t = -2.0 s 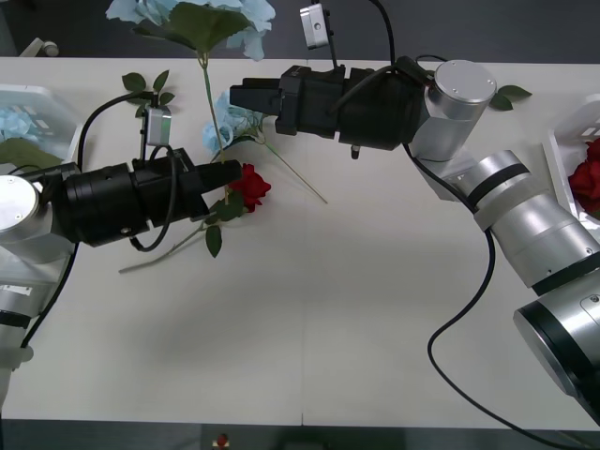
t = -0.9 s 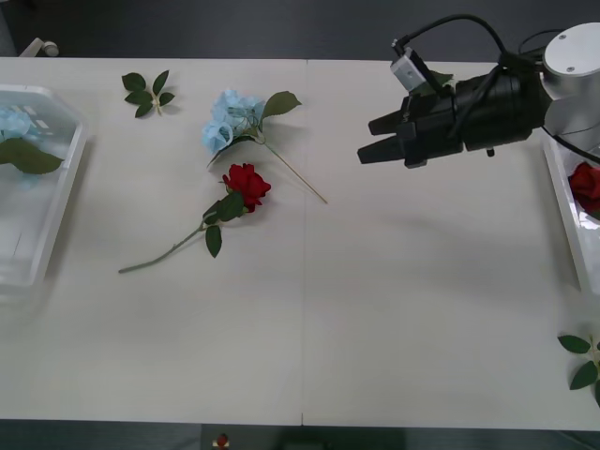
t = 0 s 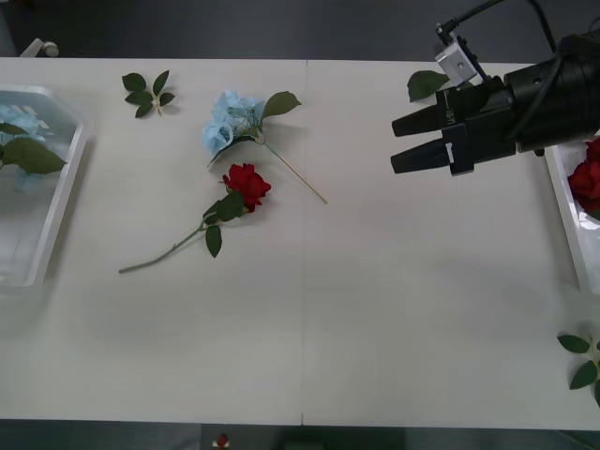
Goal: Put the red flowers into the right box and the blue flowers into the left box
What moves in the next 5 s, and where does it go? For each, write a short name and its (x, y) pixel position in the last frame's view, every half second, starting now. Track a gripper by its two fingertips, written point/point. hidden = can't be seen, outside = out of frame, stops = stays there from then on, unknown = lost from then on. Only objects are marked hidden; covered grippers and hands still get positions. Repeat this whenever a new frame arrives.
red rose: (218, 210) (218, 210) (218, 210) (218, 210) (218, 210) (219, 210) (220, 210) (222, 211) (207, 196) (186, 174) (254, 146)
robot's left gripper: outside outside (162, 226)/(141, 188) (227, 228)/(195, 195) (213, 232)/(193, 212) (209, 227)/(196, 214) (232, 236)/(210, 214) (228, 214)/(224, 210) (238, 215)/(237, 215) (192, 180)/(191, 180) (243, 158)/(243, 157)
robot's right gripper: (391, 160)/(392, 130) (386, 174)/(386, 137) (387, 177)/(387, 140) (390, 185)/(390, 149) (393, 183)/(394, 148) (394, 182)/(395, 148) (394, 182)/(395, 148) (394, 182)/(396, 148) (394, 183)/(396, 148) (405, 181)/(406, 146) (396, 219)/(397, 192)

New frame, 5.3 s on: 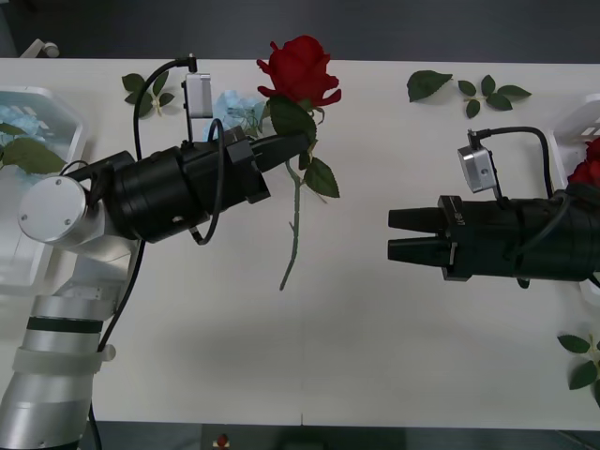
red rose: (300, 127) (335, 109) (337, 106) (334, 106) (332, 105) (347, 111) (432, 111) (519, 109) hidden hidden hidden
robot's left gripper: (306, 136)/(306, 136) (345, 115)/(344, 115) (345, 115)/(344, 115) (340, 112)/(340, 112) (342, 114)/(335, 111) (268, 154)/(254, 138) (170, 152)/(166, 161) (233, 101)/(211, 132) (292, 108)/(263, 141) (305, 119)/(269, 156) (287, 131)/(251, 161)
robot's right gripper: (386, 246)/(387, 220) (333, 261)/(344, 233) (294, 247)/(308, 223) (296, 219)/(298, 216) (299, 214)/(299, 214) (305, 217)/(306, 217) (414, 210)/(414, 210) (585, 192)/(586, 192) outside outside outside

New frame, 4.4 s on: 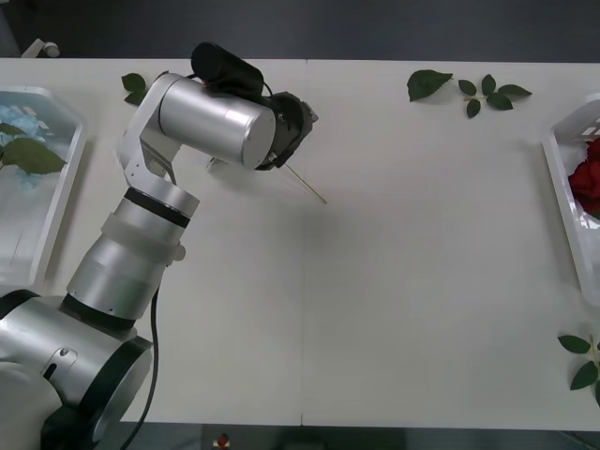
blue hydrangea flower: (251, 130) (251, 130) (249, 132) (244, 134) (239, 138) (236, 137) (214, 119) (180, 96) hidden hidden (16, 120)
robot's left gripper: (311, 117)/(274, 154) (291, 129)/(254, 159) (262, 117)/(229, 149) (254, 124)/(221, 153) (259, 141)/(238, 157) (258, 147)/(258, 147) (230, 138)/(230, 138) (108, 69)/(108, 69) outside outside outside
robot's right gripper: outside outside outside (551, 194)/(568, 162) (491, 212)/(488, 166) (399, 205)/(394, 157) (389, 202)/(389, 159) (388, 202)/(388, 159) (374, 208)/(374, 165) stops

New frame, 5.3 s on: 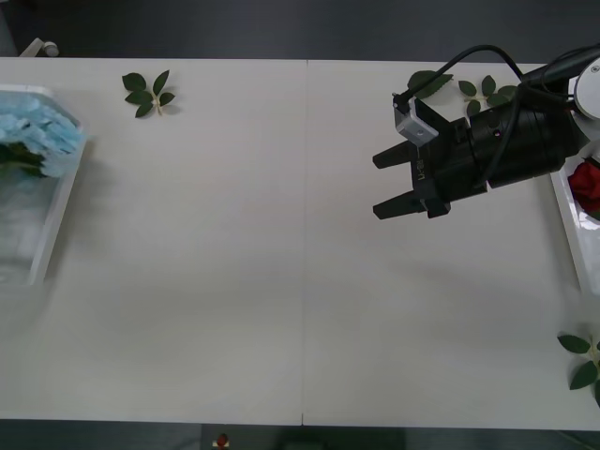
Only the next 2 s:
blue hydrangea flower: (36, 141) (67, 178) stops
robot's left gripper: outside outside (56, 190)/(38, 187) (206, 213)/(192, 194) (256, 227)/(238, 197)

